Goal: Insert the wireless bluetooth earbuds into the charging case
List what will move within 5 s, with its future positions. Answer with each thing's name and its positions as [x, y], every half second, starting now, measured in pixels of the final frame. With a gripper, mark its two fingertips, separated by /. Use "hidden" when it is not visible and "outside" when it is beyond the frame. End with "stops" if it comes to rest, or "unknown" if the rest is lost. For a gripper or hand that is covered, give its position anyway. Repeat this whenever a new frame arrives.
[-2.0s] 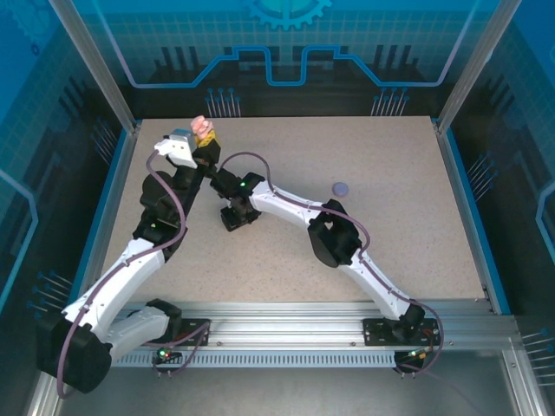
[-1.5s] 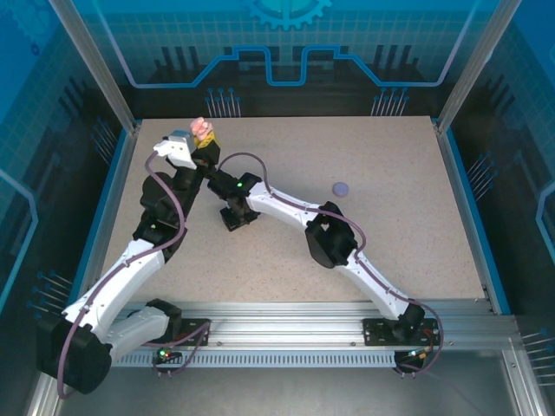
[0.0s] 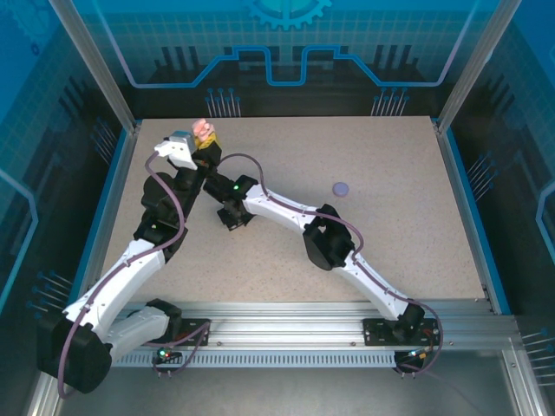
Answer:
pink charging case: [203, 130] [206, 132] [221, 138] [242, 146] [282, 152] [303, 158] stops
robot's left gripper: [206, 134]/[213, 135] [209, 135]/[215, 136] [217, 139]/[223, 140] [246, 152]/[251, 154] [287, 158]/[292, 162] [310, 163]/[313, 169] stops
robot's right gripper: [235, 223]/[238, 221] [250, 223]/[252, 222] [287, 220]/[289, 219] [310, 157]/[313, 157] [307, 142]/[311, 140] [309, 148]/[312, 146] [312, 148]/[314, 145] [310, 152]/[312, 150] stops

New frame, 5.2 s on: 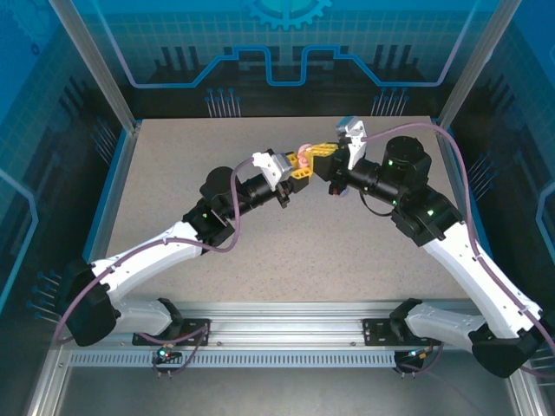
robot's right gripper: [309, 153]/[311, 152] [306, 154]/[307, 152] [306, 156]/[307, 154] [311, 153]/[311, 153] [309, 154]/[309, 154] [310, 158]/[310, 157] [307, 162]/[313, 154] [308, 151]/[321, 137] [296, 129]/[313, 124] [301, 140]/[315, 136] [322, 151]/[342, 149]

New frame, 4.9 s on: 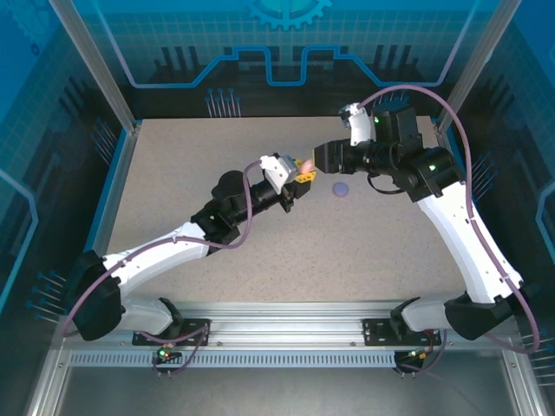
pink charging case: [308, 166] [298, 166] [292, 178] hidden hidden [308, 192] stops
robot's left gripper: [309, 166]/[314, 172] [297, 169]/[302, 171] [291, 184]/[295, 184] [301, 195]/[305, 194] [304, 198]/[312, 195] [281, 196]/[298, 188] [239, 172]/[265, 167] [190, 182]/[222, 185] [170, 202]/[201, 200] [183, 192]/[211, 192] [182, 192]/[210, 192]
robot's right gripper: [315, 154]/[333, 151] [338, 172]/[361, 176] [343, 190]/[366, 196] [347, 192]/[369, 199] [346, 192]/[369, 199] [345, 189]/[372, 197] [354, 181]/[385, 189] [379, 191]/[412, 196] [376, 196]/[407, 198] [359, 198]/[388, 195] [358, 197]/[387, 194]

